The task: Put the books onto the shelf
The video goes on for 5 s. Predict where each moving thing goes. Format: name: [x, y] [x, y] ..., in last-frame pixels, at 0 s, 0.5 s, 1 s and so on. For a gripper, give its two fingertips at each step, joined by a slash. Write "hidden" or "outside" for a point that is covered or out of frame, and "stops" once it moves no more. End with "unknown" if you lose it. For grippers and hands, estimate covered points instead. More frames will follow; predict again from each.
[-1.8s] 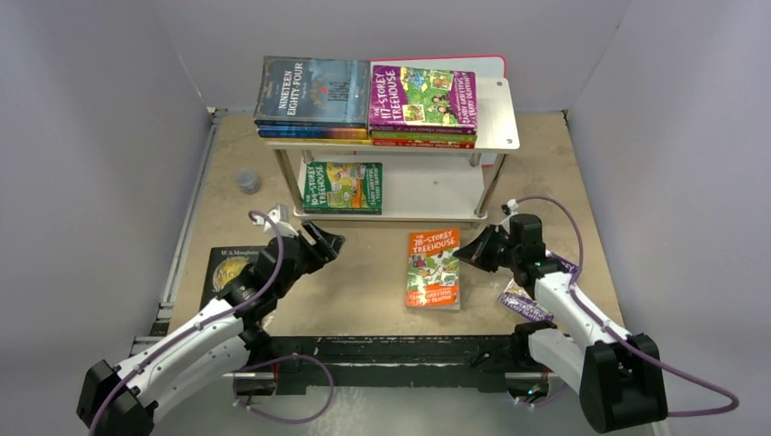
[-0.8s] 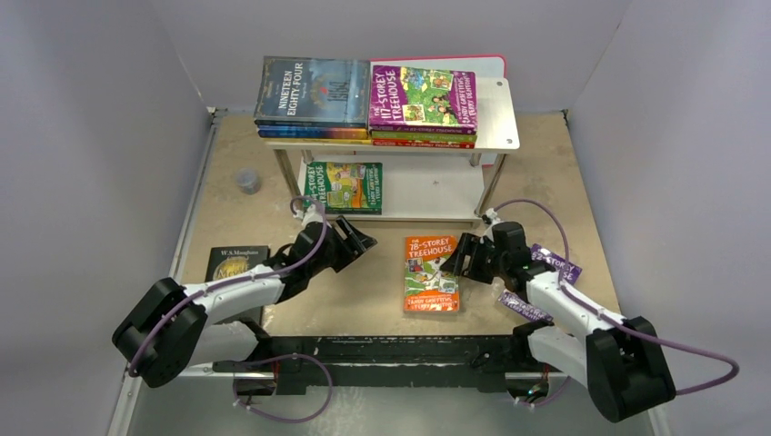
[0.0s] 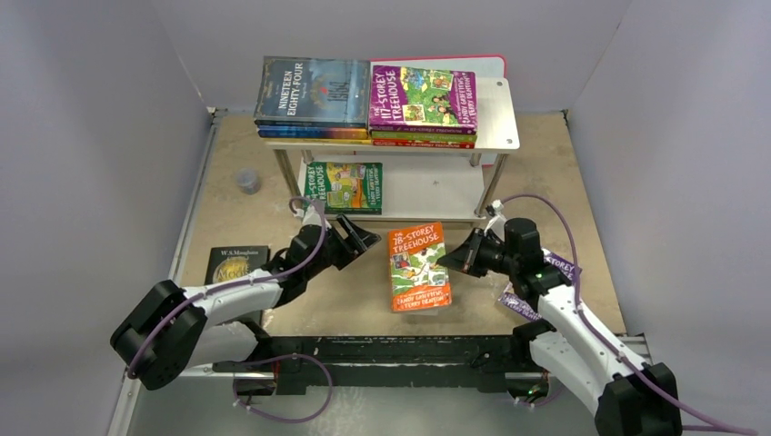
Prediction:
orange Treehouse book: [419, 266] [412, 255] [406, 264] [397, 251] [378, 218] [365, 189] [363, 187] [356, 189] [353, 193] [343, 190] [341, 183]
robot's left gripper: [363, 248]/[378, 237] [380, 250]/[389, 243] [385, 252]/[390, 248] [380, 249]/[383, 247] [353, 208]/[355, 206] [344, 188]/[345, 184] [342, 187]/[342, 183] [332, 196]/[333, 185] [274, 217]/[291, 197] [251, 218]/[272, 200] [284, 225]/[302, 209]
robot's right gripper: [439, 261]/[440, 261] [433, 250]/[433, 250] [425, 252]/[425, 252] [421, 246]/[426, 243] [425, 228]/[433, 234] [406, 212]/[410, 225] [393, 202]/[393, 214] [385, 207]/[385, 209] [383, 206]/[384, 209] [369, 200]/[371, 202] [371, 180]/[373, 182]

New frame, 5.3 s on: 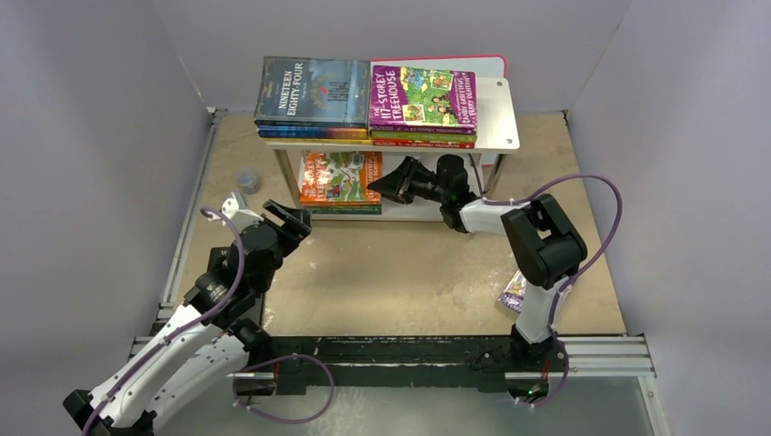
robot's left gripper: [289, 225]/[308, 209] [302, 222]/[320, 208] [306, 223]/[324, 209] [307, 225]/[325, 211] [308, 227]/[326, 213] [310, 227]/[330, 216] [327, 234]/[346, 225] [338, 235]/[357, 226] [342, 232]/[361, 223] stops
robot's right gripper: [370, 186]/[371, 188] [369, 186]/[371, 188] [368, 185]/[377, 191] [377, 189]/[386, 192] [378, 190]/[387, 194] [399, 222]/[412, 222] [470, 240]/[490, 253] [527, 229]/[550, 256] [559, 258]/[572, 291] [555, 266]/[564, 300] [565, 265]/[571, 300]

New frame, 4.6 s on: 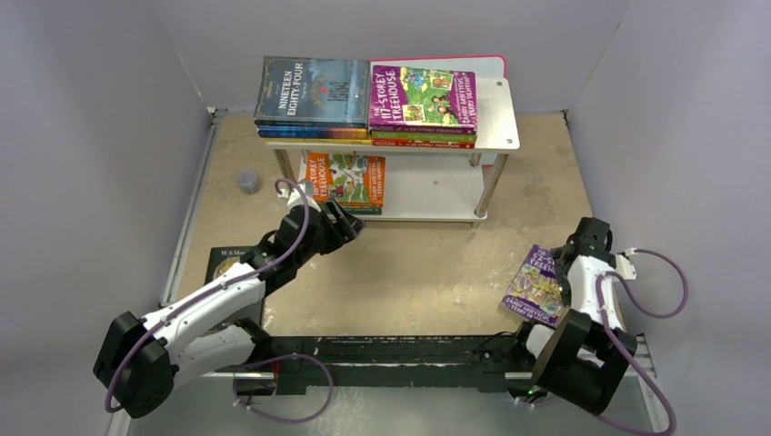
purple 52-Storey Treehouse book: [541, 285] [540, 286] [528, 277] [513, 267] [499, 257] [487, 264] [469, 270] [456, 273] [459, 278] [459, 276] [450, 268]
robot's left gripper: [344, 232]/[362, 222] [347, 233]/[366, 223] [352, 232]/[369, 222] [362, 235]/[379, 226] [369, 235]/[384, 226] [387, 249]/[402, 240] [407, 250]/[424, 243] [408, 258]/[424, 251] [406, 260]/[422, 254] [403, 258]/[419, 252] [396, 256]/[411, 250]
robot's right gripper: [560, 266]/[568, 300] [567, 266]/[573, 301] [557, 263]/[564, 294] [535, 263]/[536, 266] [526, 258]/[526, 258] [513, 267]/[513, 267] [495, 261]/[495, 261] [480, 263]/[480, 263] [481, 267]/[497, 282] [478, 272]/[488, 281] [477, 260]/[478, 260]

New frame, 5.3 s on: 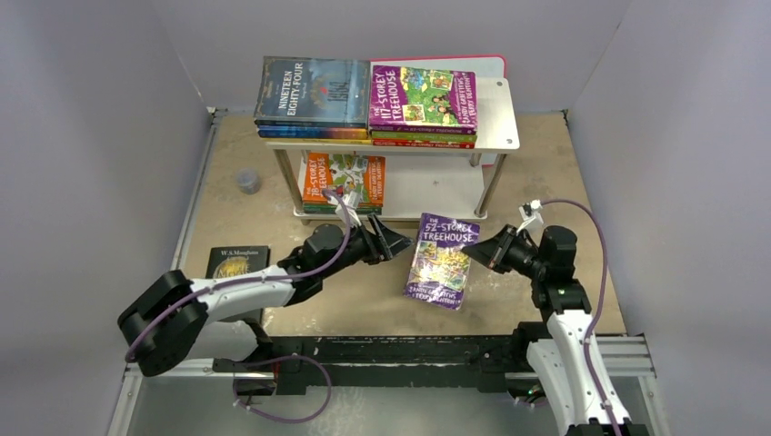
purple 52-Storey Treehouse book: [442, 261] [430, 259] [420, 267] [372, 231] [348, 207] [344, 199] [341, 196] [340, 201] [341, 200] [340, 189] [340, 181]
robot's left gripper: [400, 243]/[414, 240] [404, 253]/[413, 255] [413, 256]/[415, 257] [364, 223]/[368, 222] [336, 210]/[339, 206] [335, 200]/[335, 196] [332, 196]/[331, 192] [331, 204]/[330, 200] [324, 217]/[323, 202] [286, 217]/[303, 199] [277, 223]/[298, 206]
robot's right gripper: [464, 249]/[465, 249] [451, 240]/[451, 240] [439, 245]/[439, 245] [429, 231]/[437, 230] [418, 219]/[424, 226] [392, 216]/[397, 228] [374, 218]/[379, 227] [370, 221]/[372, 224] [373, 221]/[374, 223] [368, 204]/[370, 205] [368, 195]/[369, 196]

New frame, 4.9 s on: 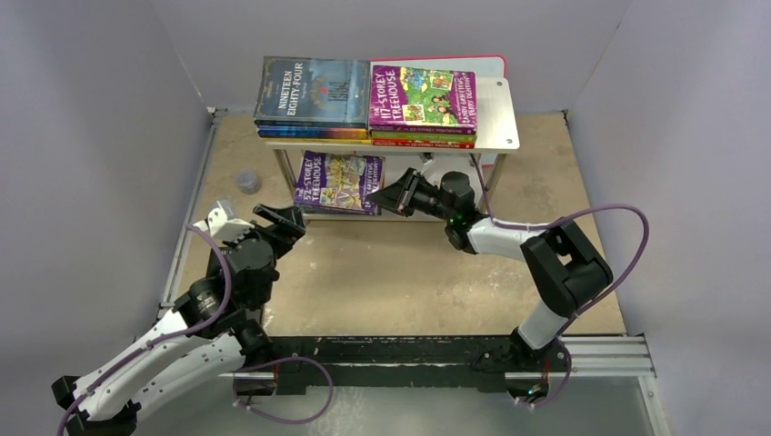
robot's left gripper: [277, 221]/[298, 205] [277, 225]/[299, 209] [277, 226]/[299, 210] [277, 227]/[299, 210] [279, 228]/[300, 211] [279, 229]/[301, 212] [281, 231]/[303, 215] [301, 243]/[320, 233] [250, 253]/[273, 232] [204, 273]/[215, 242] [192, 291]/[200, 260]
robot's right gripper: [367, 197]/[369, 198] [369, 190]/[370, 191] [369, 185]/[374, 188] [376, 180]/[389, 184] [379, 183]/[385, 185] [377, 181]/[383, 183] [377, 181]/[382, 183] [382, 188]/[397, 194] [398, 207]/[413, 211] [400, 216]/[415, 220] [401, 227]/[416, 231]

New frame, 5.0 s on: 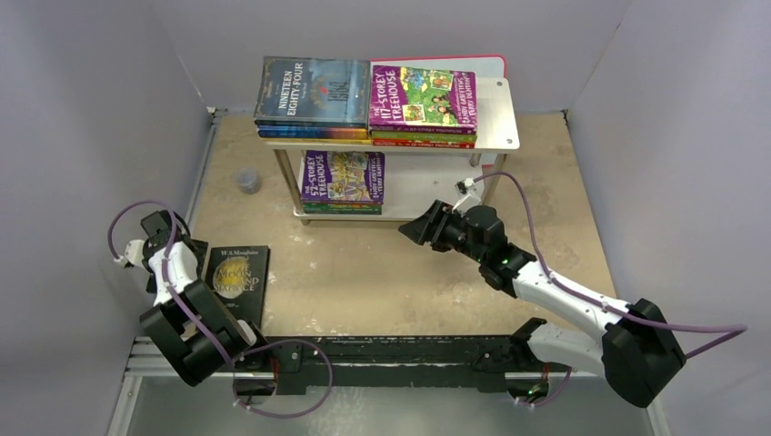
black book with gold moon: [234, 287] [243, 286] [268, 280] [299, 279] [327, 279] [345, 277] [346, 274] [346, 271] [348, 270] [358, 268] [364, 272]
robot's left gripper: [192, 292]/[199, 261] [203, 301]/[207, 273] [233, 286]/[240, 260] [270, 277]/[278, 258] [296, 279]/[305, 261] [313, 278]/[322, 262] [314, 277]/[323, 262] [316, 275]/[325, 260] [317, 273]/[326, 258] [327, 264]/[335, 251] [339, 274]/[346, 263]
robot's right gripper: [401, 227]/[415, 231] [399, 229]/[413, 233] [397, 235]/[413, 239] [390, 239]/[408, 243] [375, 256]/[392, 261] [365, 261]/[379, 267] [365, 259]/[371, 262] [357, 255]/[365, 258] [363, 257]/[363, 257] [379, 251]/[379, 251] [379, 259]/[379, 259]

